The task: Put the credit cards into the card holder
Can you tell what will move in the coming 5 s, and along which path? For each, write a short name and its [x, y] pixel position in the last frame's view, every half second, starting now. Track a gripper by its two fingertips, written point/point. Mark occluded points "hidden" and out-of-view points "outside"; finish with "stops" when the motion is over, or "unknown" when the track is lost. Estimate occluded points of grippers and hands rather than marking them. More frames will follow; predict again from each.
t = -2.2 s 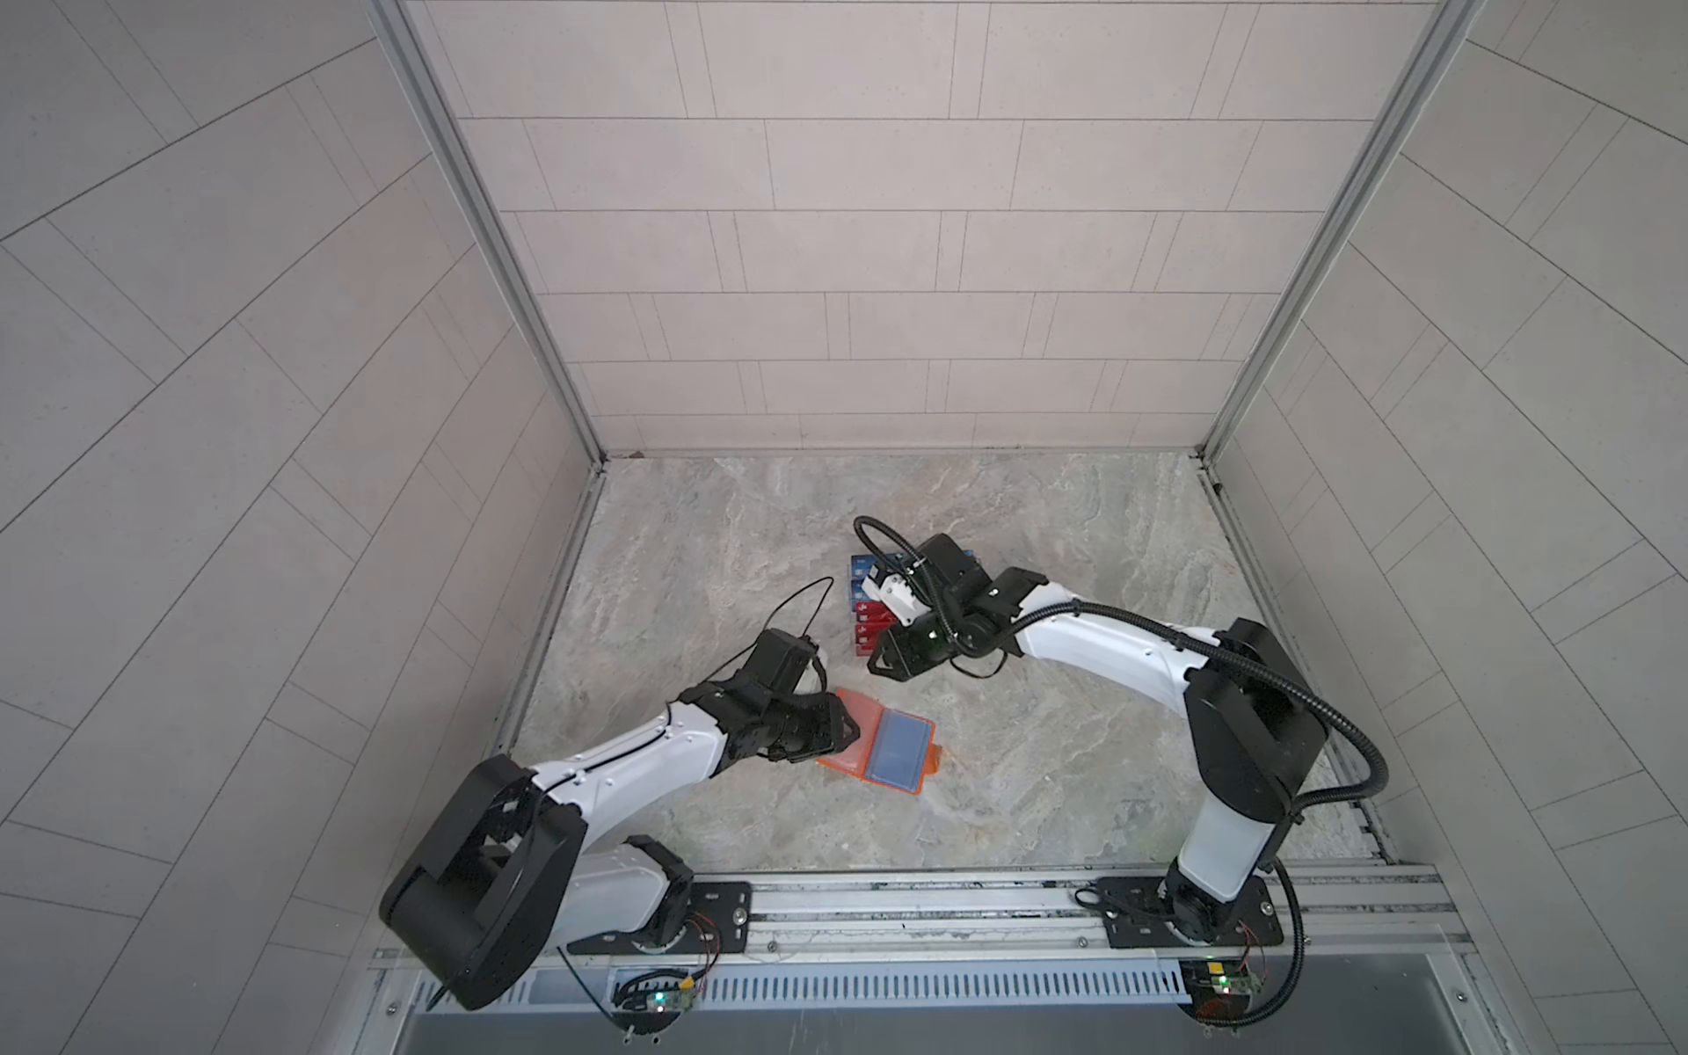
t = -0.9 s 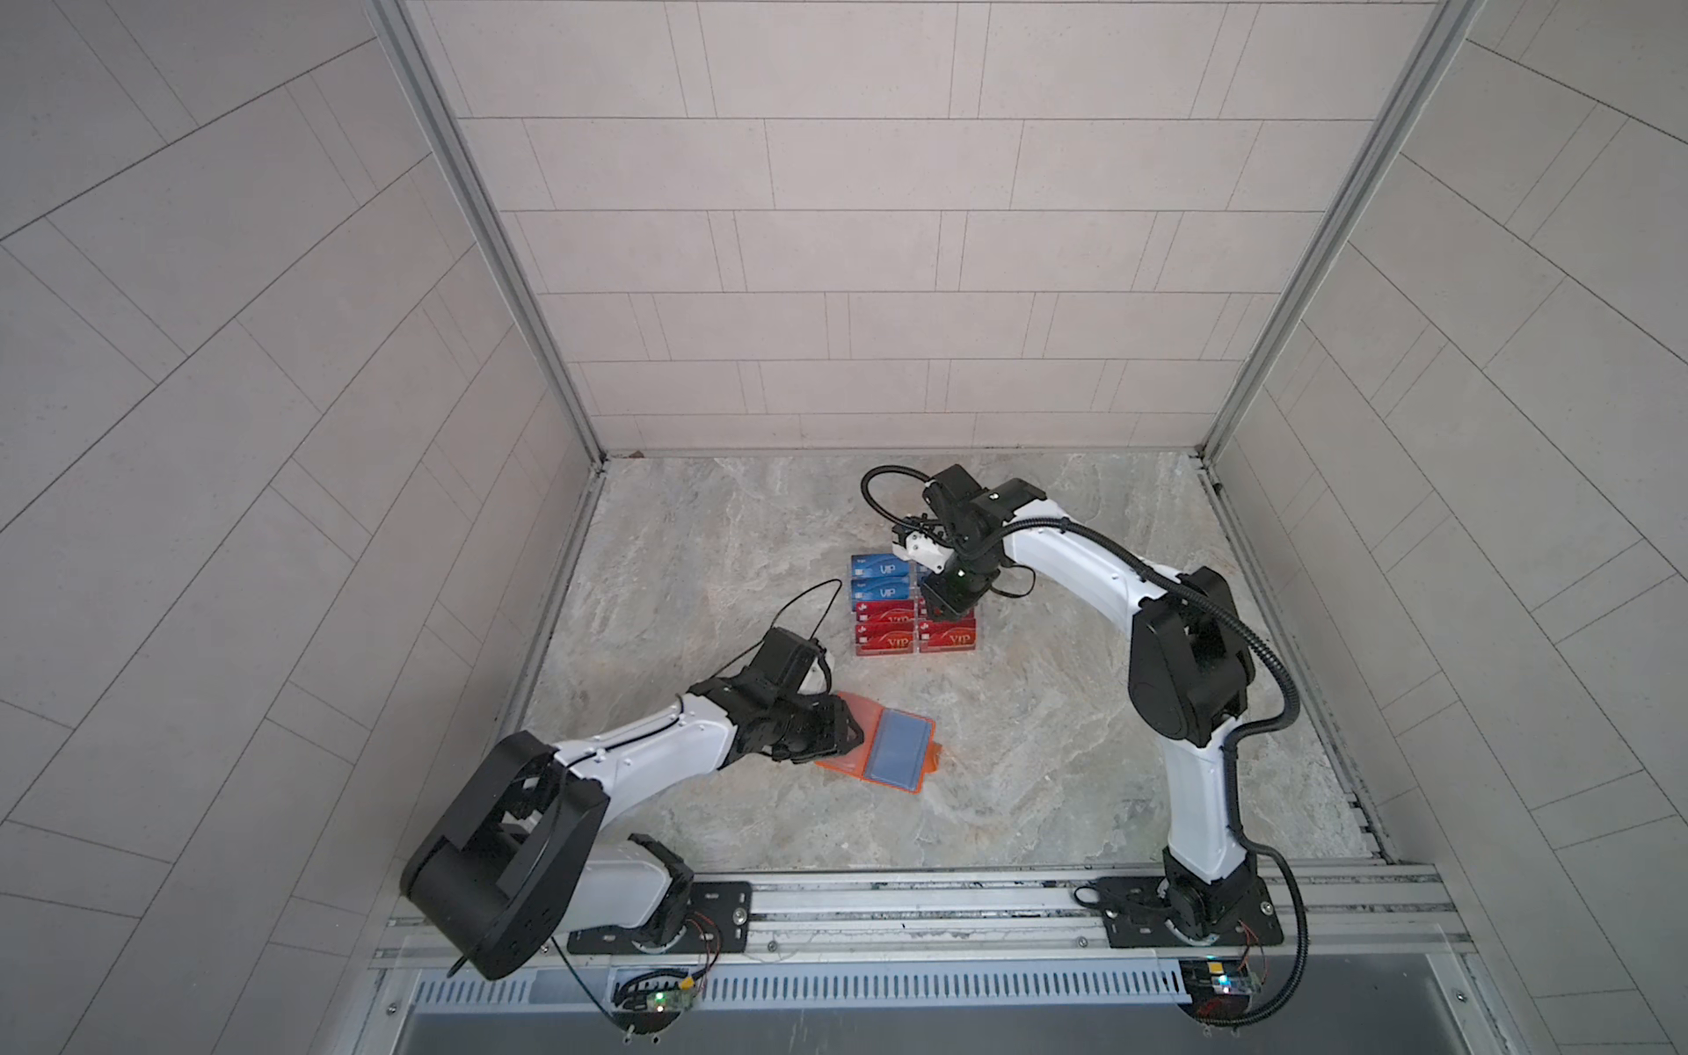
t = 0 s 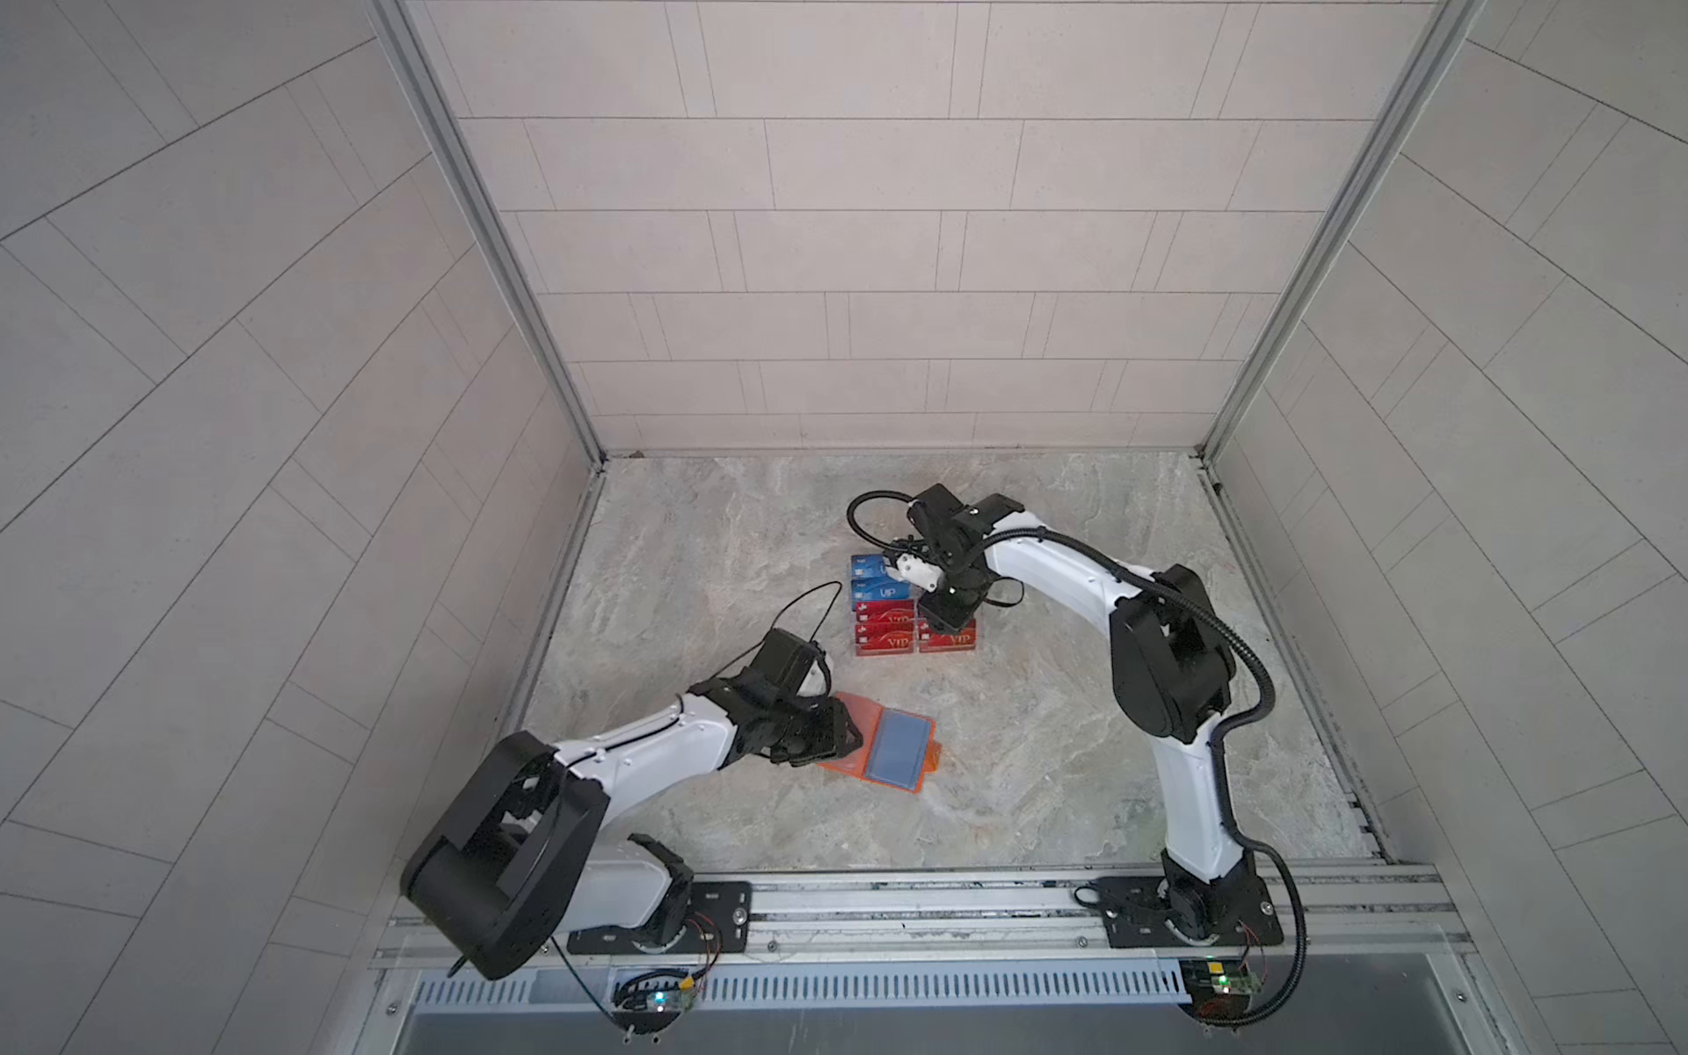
red credit card: [947, 638] [947, 638] [947, 635] [948, 638] [942, 642] [928, 643] [916, 664] [903, 697] [891, 730] [888, 747] [892, 752]
right gripper: [928, 620]/[949, 630] [928, 622]/[949, 633] [932, 627]/[946, 635] [935, 630]/[946, 636] [932, 628]/[941, 634] [924, 624]/[932, 631] [915, 642]/[923, 650] [905, 674]/[913, 682] [895, 707]/[903, 715] [894, 723]/[902, 731] [897, 728]/[905, 736]

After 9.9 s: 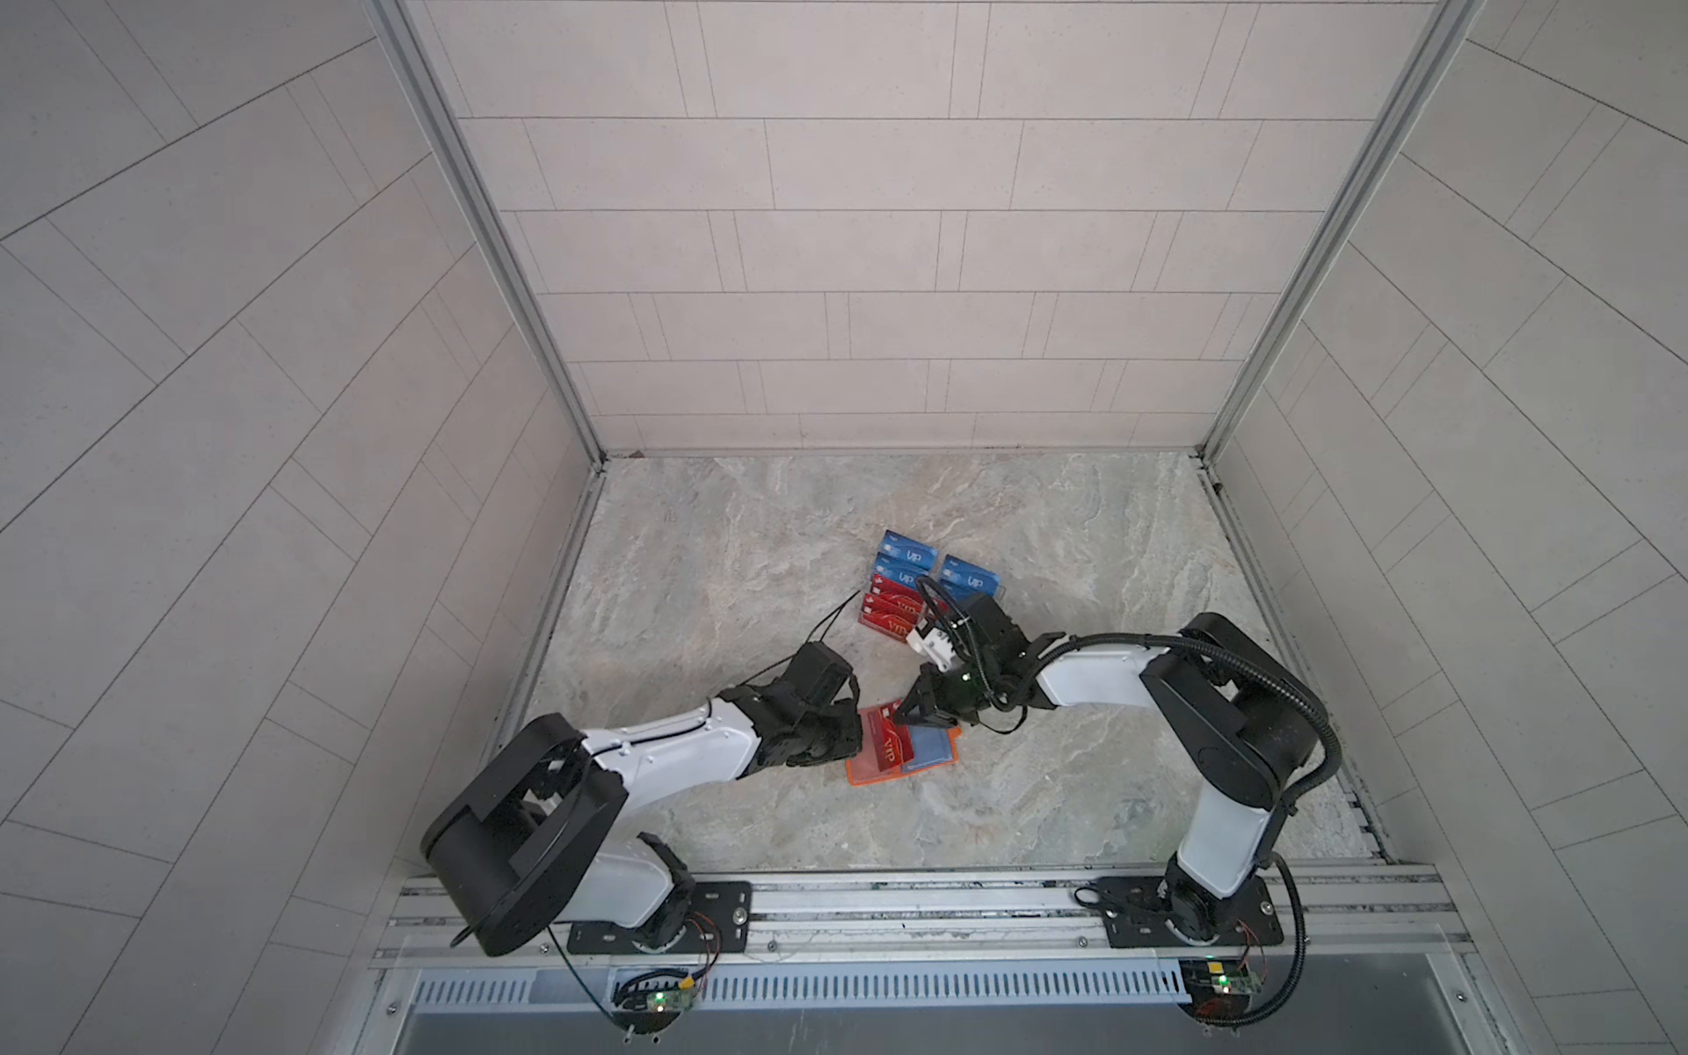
right gripper: [894, 712]/[902, 720] [899, 720]/[907, 728] [902, 725]/[910, 735] [895, 731]/[903, 740] [885, 732]/[893, 740] [878, 732]/[886, 740] [873, 734]/[882, 742] [868, 736]/[878, 744] [865, 738]/[876, 746] [860, 741]/[870, 749] [876, 735]/[886, 749]

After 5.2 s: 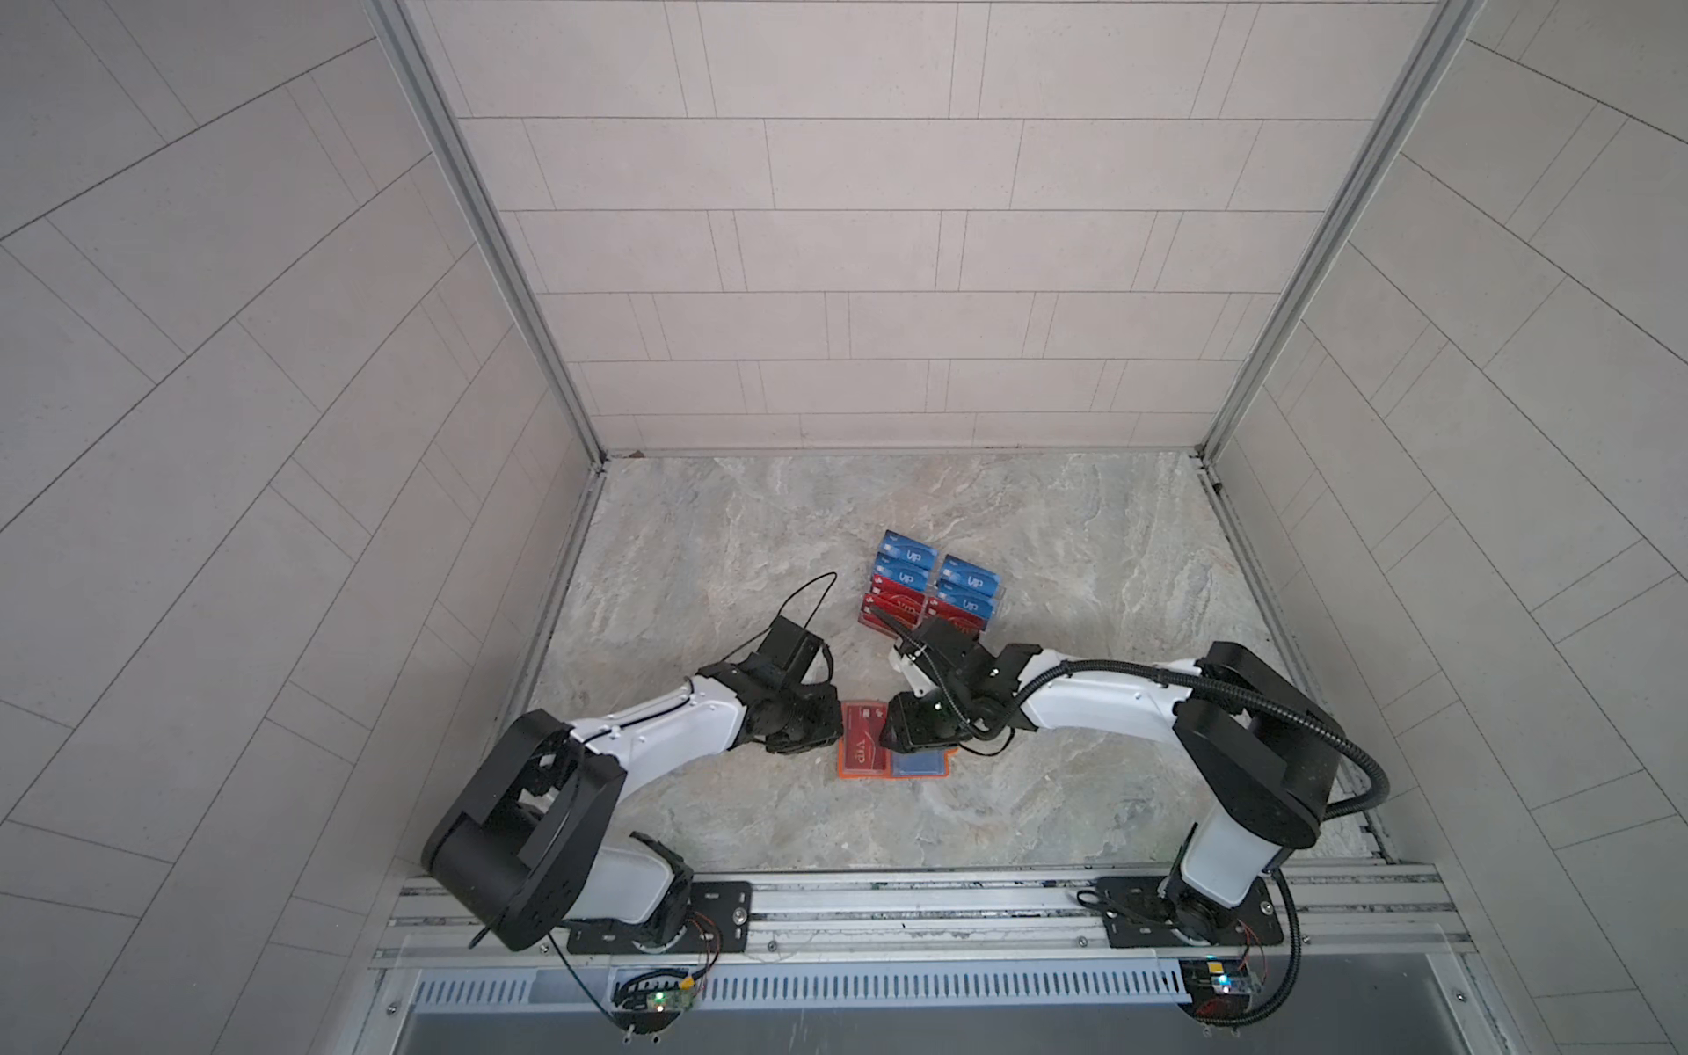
left gripper: [844, 725]/[836, 738] [858, 706]/[847, 721] [882, 703]/[869, 718] [913, 717]/[902, 730] stops
right gripper: [881, 733]/[891, 749] [908, 726]/[920, 740] [927, 727]/[939, 739] stops

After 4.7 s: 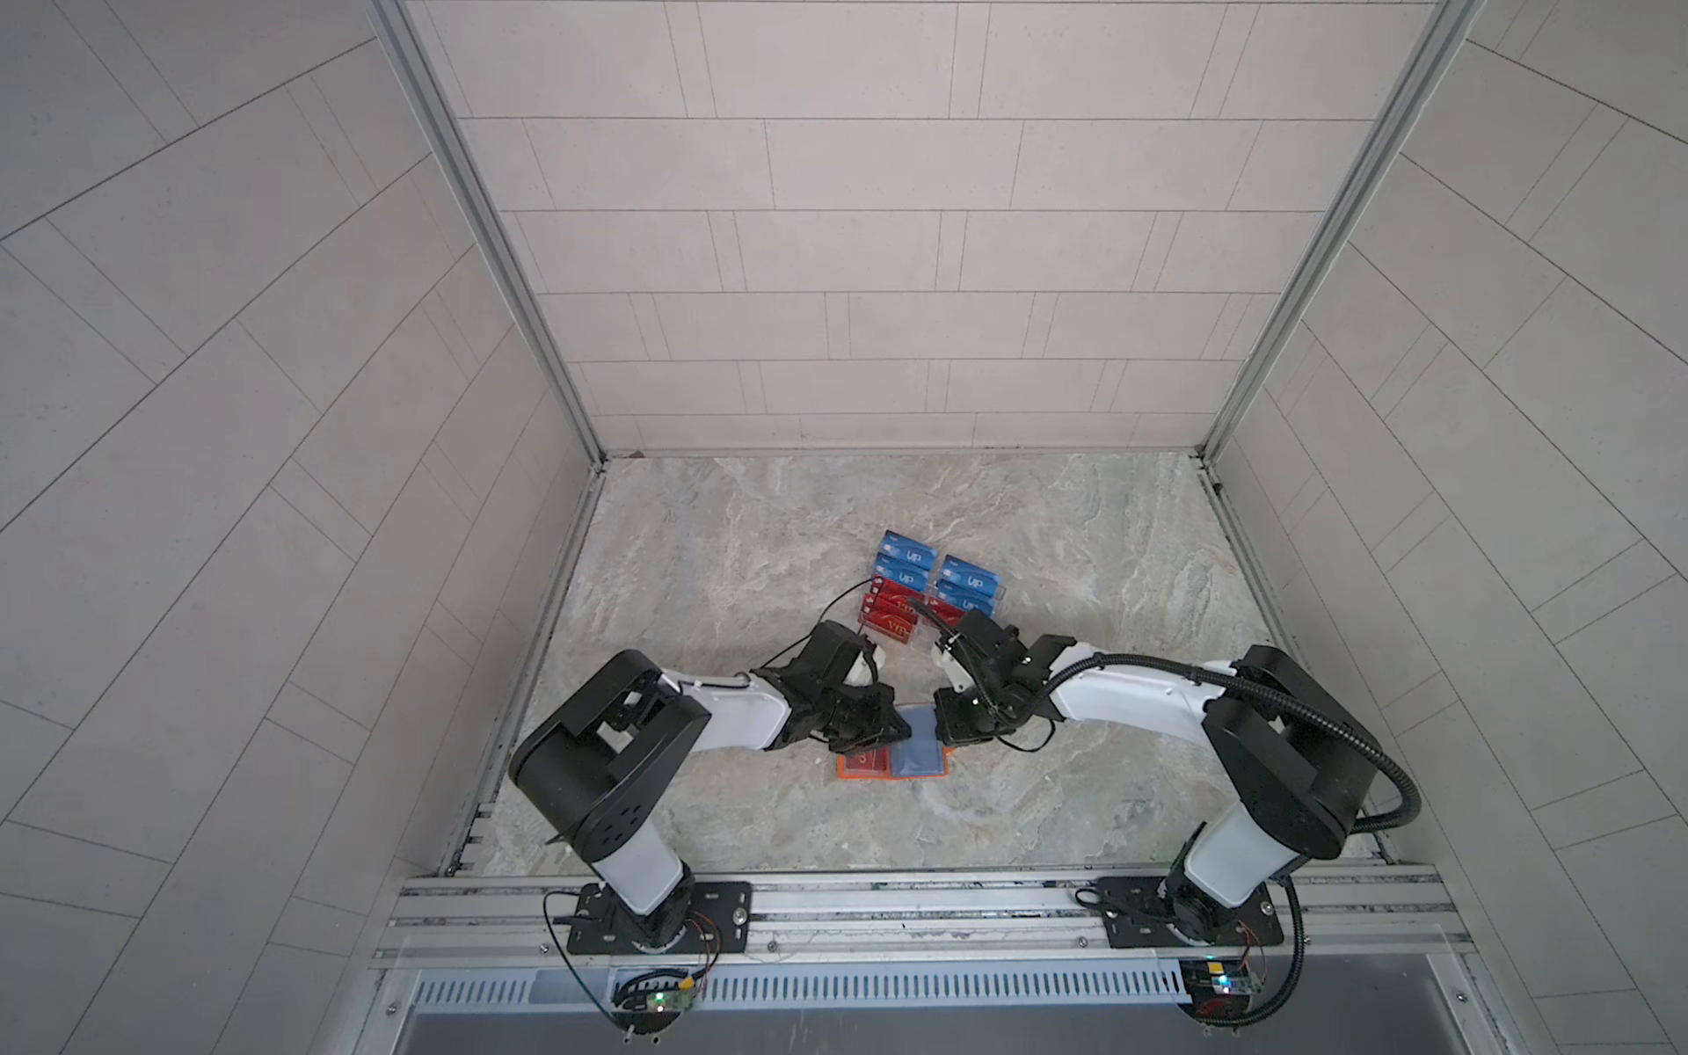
left gripper: [913, 728]/[902, 738] [910, 729]/[899, 739] [907, 730]/[896, 740] [906, 730]/[895, 741] [912, 728]/[897, 738] [878, 702]/[862, 717] [867, 720]/[851, 738] [866, 733]/[851, 750] stops
right gripper: [936, 733]/[947, 744] [933, 731]/[944, 742] [931, 729]/[941, 740] [927, 729]/[937, 740] [918, 736]/[928, 746] [897, 733]/[910, 746] [880, 737]/[893, 748] [876, 729]/[891, 740] [886, 659]/[904, 673] [883, 608]/[904, 622] [870, 593]/[894, 607]

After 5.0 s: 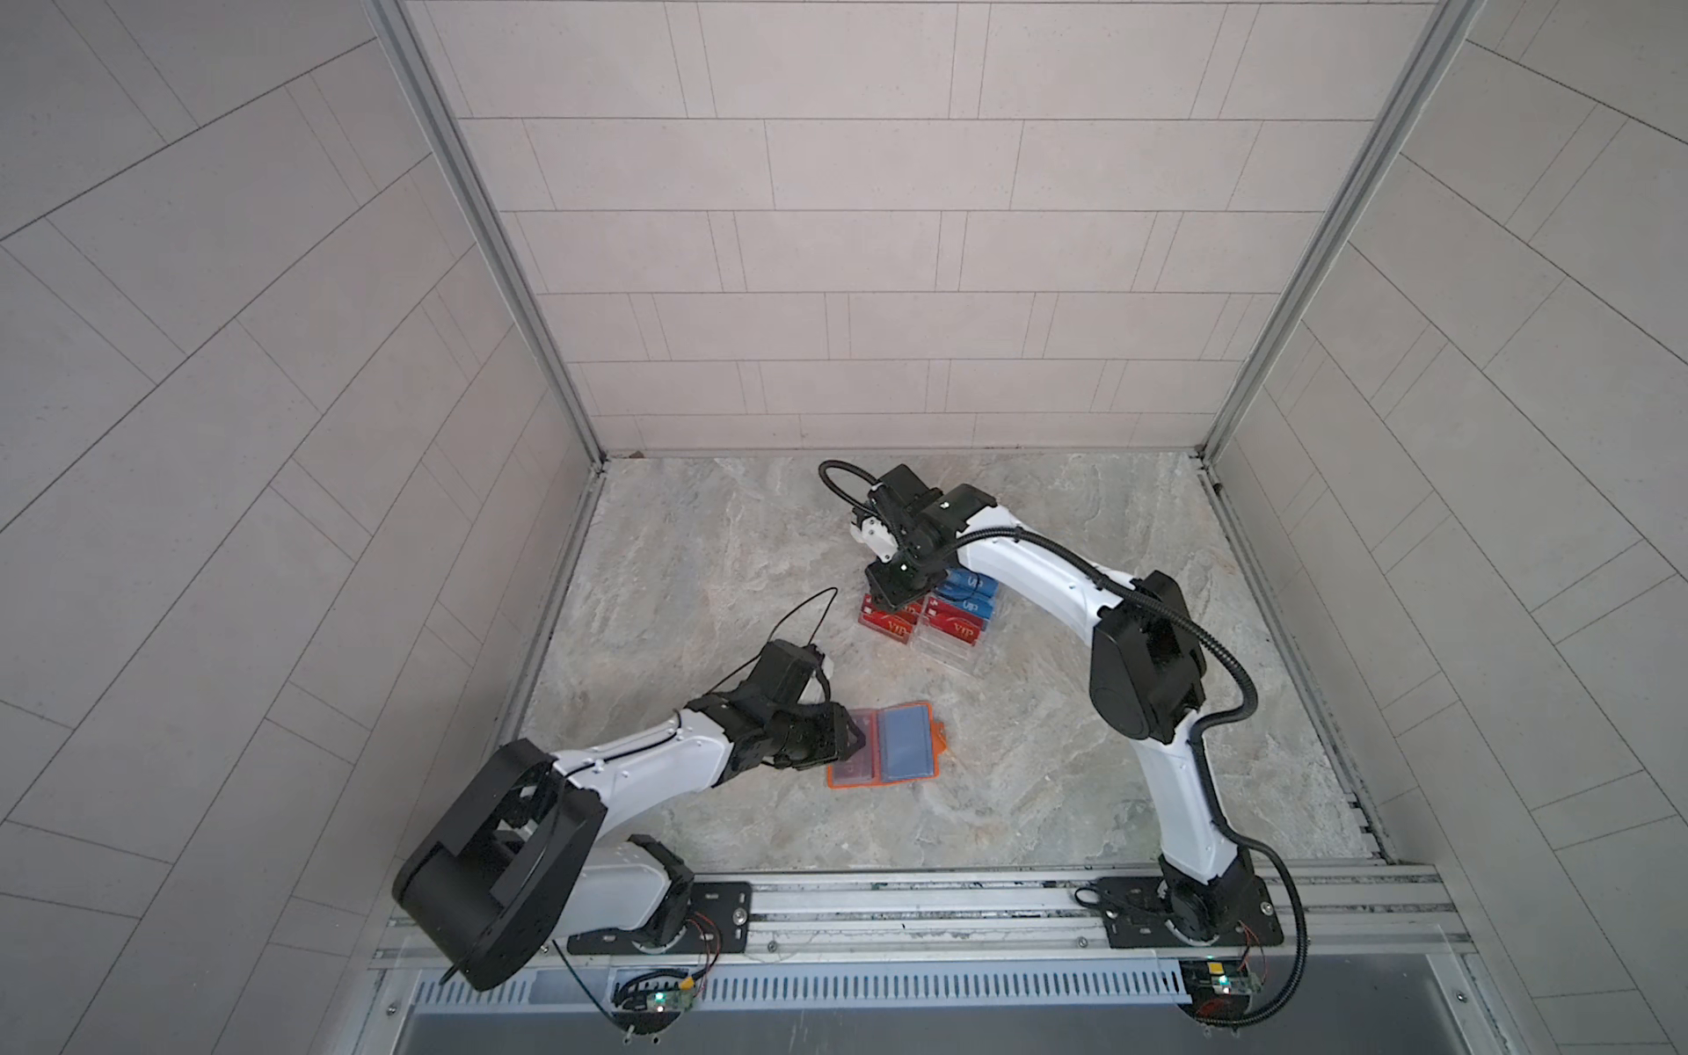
red credit card: [886, 622] [886, 622] [886, 622] [886, 622] [886, 623] [884, 625] [881, 630] [881, 630] [883, 625] [883, 722] [890, 752]
right gripper: [870, 593]/[894, 607] [870, 601]/[894, 615] [870, 604]/[894, 617] [870, 609]/[892, 622] [872, 612]/[891, 624] [875, 612]/[889, 620] [876, 617]/[886, 625] [876, 617]/[886, 625] [886, 615]/[897, 622] [886, 709]/[895, 717] [893, 736]/[900, 744]

